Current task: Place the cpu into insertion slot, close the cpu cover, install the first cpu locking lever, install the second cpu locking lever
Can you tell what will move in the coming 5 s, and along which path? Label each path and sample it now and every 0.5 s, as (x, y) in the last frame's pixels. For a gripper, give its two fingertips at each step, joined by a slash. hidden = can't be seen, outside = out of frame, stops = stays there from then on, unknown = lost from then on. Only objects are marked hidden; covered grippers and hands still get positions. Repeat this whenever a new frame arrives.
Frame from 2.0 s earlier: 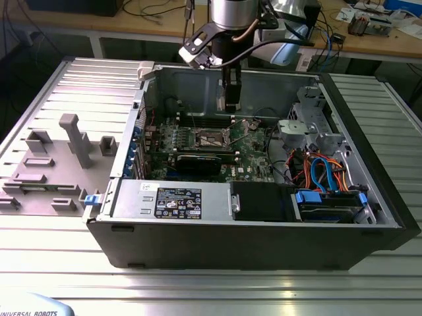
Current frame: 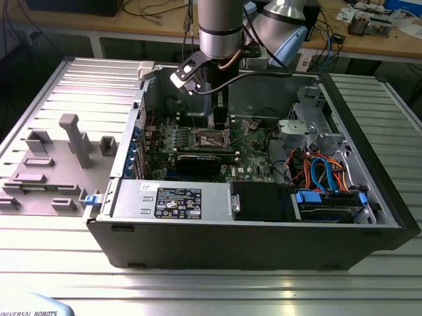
square silver CPU chip: (218, 122) (218, 123) (218, 123) (218, 124) (217, 126) (216, 128) (216, 131) (214, 133) (212, 134) stops
gripper: (219, 129)/(219, 117) (219, 131)/(218, 118) (219, 131)/(218, 118) (219, 131)/(218, 119) (219, 134)/(217, 121) (218, 136)/(217, 124) (217, 139)/(216, 127) (215, 140)/(214, 128) (213, 142)/(212, 130) stops

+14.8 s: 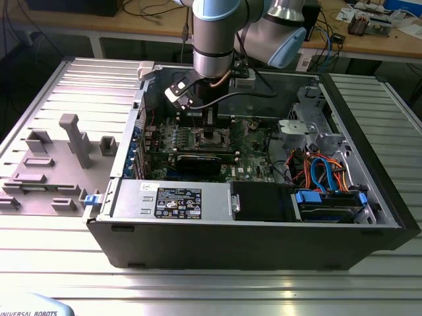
gripper: (208, 136)/(208, 136) (209, 136)/(209, 135) (209, 133)/(209, 132) (209, 131)/(209, 131) (209, 131)/(209, 131) (209, 131)/(209, 131) (209, 131)/(209, 131) (209, 130)/(209, 130) (210, 129)/(210, 129) (210, 127)/(210, 127) (210, 125)/(210, 125)

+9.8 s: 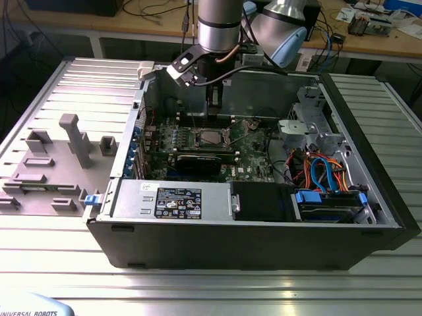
gripper: (212, 121)/(212, 121) (212, 121)/(212, 121) (213, 121)/(213, 121) (213, 121)/(213, 121) (214, 121)/(214, 121) (214, 121)/(214, 121) (215, 121)/(215, 121) (218, 121)/(218, 121) (220, 121)/(220, 121) (223, 121)/(223, 121) (225, 121)/(225, 121)

